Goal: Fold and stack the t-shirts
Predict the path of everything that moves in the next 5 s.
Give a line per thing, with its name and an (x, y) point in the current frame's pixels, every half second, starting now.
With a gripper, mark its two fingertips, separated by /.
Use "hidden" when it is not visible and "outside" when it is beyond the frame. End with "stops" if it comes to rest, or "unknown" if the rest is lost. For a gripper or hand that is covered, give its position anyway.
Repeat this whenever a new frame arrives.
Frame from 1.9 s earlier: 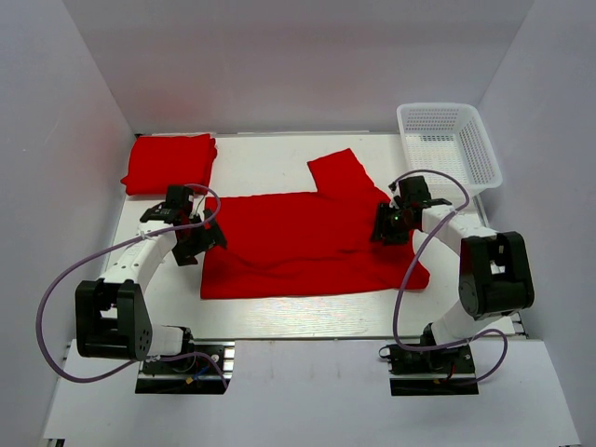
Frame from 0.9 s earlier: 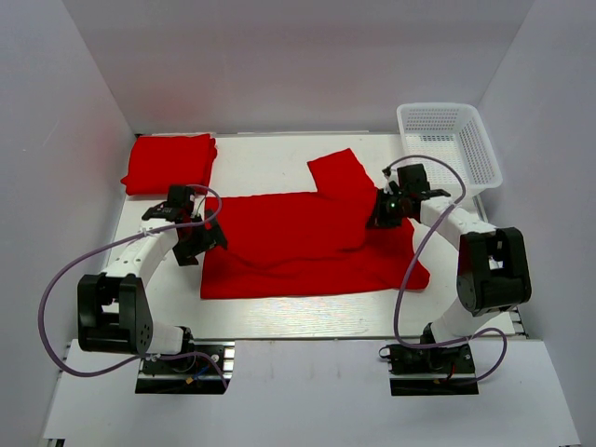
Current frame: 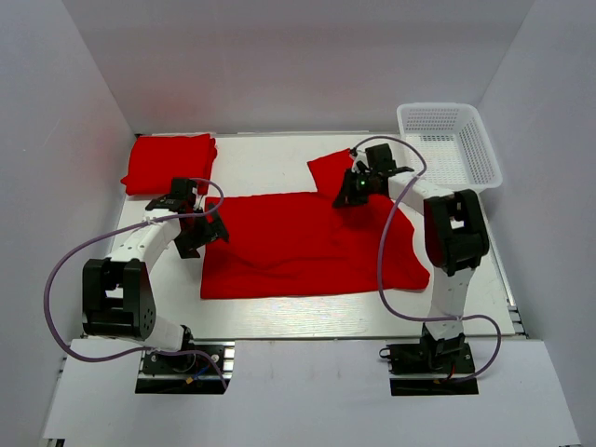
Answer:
red t-shirt: (313, 238) (313, 238) (313, 238) (313, 238) (313, 238) (313, 238) (314, 239) (316, 246) (317, 253) stops
robot's left gripper: (200, 255)/(226, 241) (200, 232)/(226, 219) (197, 219)/(221, 207) (199, 202)/(222, 190) (204, 202)/(218, 194) (215, 199)/(215, 199) (216, 204)/(216, 204) (211, 218)/(211, 218) (208, 227)/(208, 227) (207, 230)/(207, 230) (190, 250)/(213, 234)
robot's right gripper: (334, 205)/(334, 205) (320, 164)/(341, 163) (335, 155)/(358, 154) (339, 153)/(362, 153) (338, 155)/(350, 154) (344, 160)/(344, 160) (354, 155)/(354, 155) (371, 191)/(371, 191) (389, 219)/(389, 219) (401, 238)/(401, 238) (400, 258)/(429, 266)

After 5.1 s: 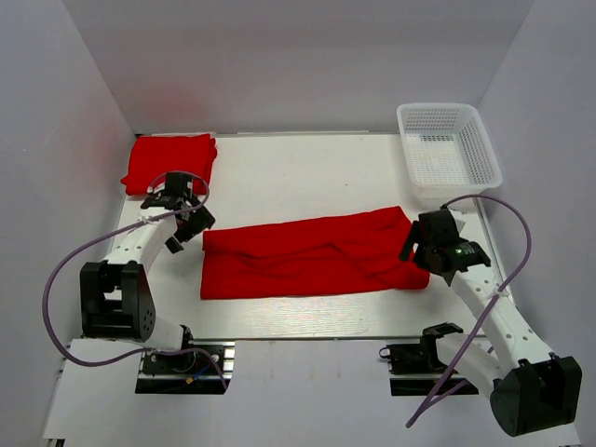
red t-shirt: (318, 256) (318, 256) (317, 257) (314, 261) (311, 259) (303, 257) (294, 260) (294, 261) (294, 260) (298, 240) (307, 213)
robot's left gripper: (183, 247)/(207, 228) (212, 222)/(231, 210) (245, 241)/(264, 235) (206, 271)/(229, 262) (219, 258)/(246, 249) (242, 288)/(268, 281) (283, 324)/(310, 323) (249, 253)/(282, 252) (189, 258)/(223, 246) (207, 255)/(241, 247) (242, 230)/(274, 227)
robot's right gripper: (408, 255)/(438, 267) (375, 239)/(403, 246) (367, 248)/(392, 255) (377, 250)/(403, 259) (373, 249)/(399, 258) (350, 210)/(373, 218) (304, 178)/(324, 184) (309, 184)/(333, 183) (295, 258)/(320, 252) (292, 224)/(317, 223) (305, 195)/(329, 194)

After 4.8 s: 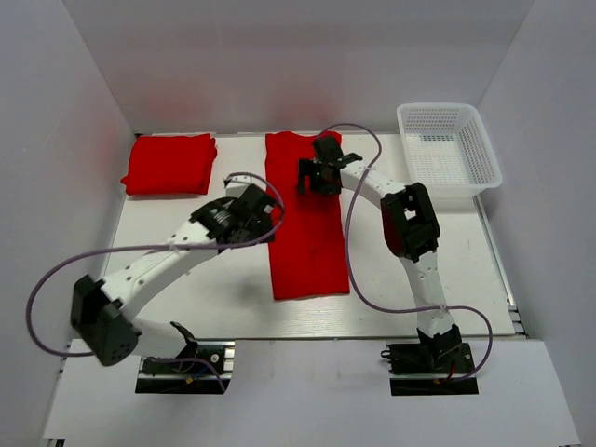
red t-shirt: (306, 215) (308, 211) (308, 210) (308, 210) (308, 211) (308, 217) (308, 207) (307, 196) (306, 189) stops
robot's left gripper: (229, 239)/(262, 234) (250, 241)/(280, 239) (259, 288)/(287, 288) (268, 292)/(293, 292) (282, 297)/(282, 297) (280, 300)/(280, 300) (291, 262)/(291, 262) (274, 219)/(274, 219) (276, 191)/(276, 191) (270, 194)/(270, 194) (258, 190)/(279, 183)
robot's right gripper: (299, 195)/(323, 195) (317, 206)/(342, 203) (338, 275)/(360, 277) (335, 280)/(357, 285) (347, 288)/(347, 288) (351, 293)/(351, 293) (344, 261)/(344, 261) (339, 214)/(339, 214) (341, 188)/(341, 188) (341, 188)/(341, 188) (327, 169)/(343, 176)

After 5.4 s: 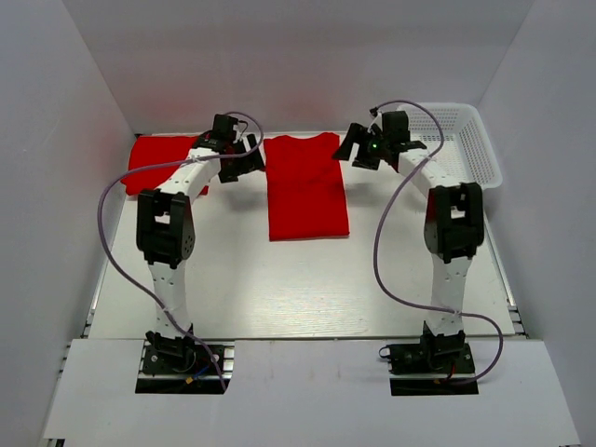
red t-shirt: (306, 188) (306, 188) (306, 188) (307, 199) (309, 220) (310, 222) (309, 217) (307, 213) (306, 209) stops
robot's left gripper: (239, 179)/(264, 170) (259, 232)/(284, 228) (267, 236)/(283, 234) (277, 244)/(277, 244) (277, 270)/(277, 270) (278, 235)/(278, 235) (271, 197)/(271, 197) (266, 190)/(266, 190) (250, 175)/(275, 167) (247, 207)/(272, 200) (259, 222)/(279, 217)
robot's right gripper: (333, 157)/(352, 164) (341, 226)/(361, 229) (337, 228)/(352, 232) (343, 238)/(343, 238) (358, 267)/(358, 267) (357, 224)/(357, 224) (349, 190)/(349, 190) (341, 180)/(341, 180) (325, 157)/(344, 164) (339, 171)/(359, 176) (344, 197)/(365, 201)

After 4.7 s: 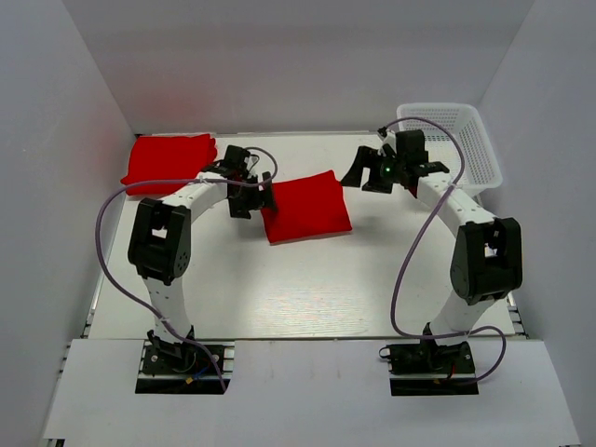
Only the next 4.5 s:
red t-shirt: (305, 209) (307, 207) (303, 201) (278, 184) (248, 164) (223, 146) (203, 143) (183, 141) (177, 149) (177, 156)
robot's left gripper: (251, 216)/(276, 210) (264, 220)/(280, 217) (276, 202)/(276, 202) (252, 175)/(252, 175) (220, 150)/(220, 151) (205, 125)/(206, 126) (188, 120)/(189, 121) (158, 118)/(159, 118) (140, 129)/(141, 129) (123, 149)/(151, 152)
robot's right gripper: (342, 183)/(362, 187) (346, 198)/(367, 201) (356, 203)/(380, 205) (362, 207)/(387, 209) (364, 209)/(389, 211) (366, 202)/(392, 206) (366, 200)/(392, 205) (365, 199)/(390, 204) (360, 197)/(384, 202) (356, 198)/(380, 203)

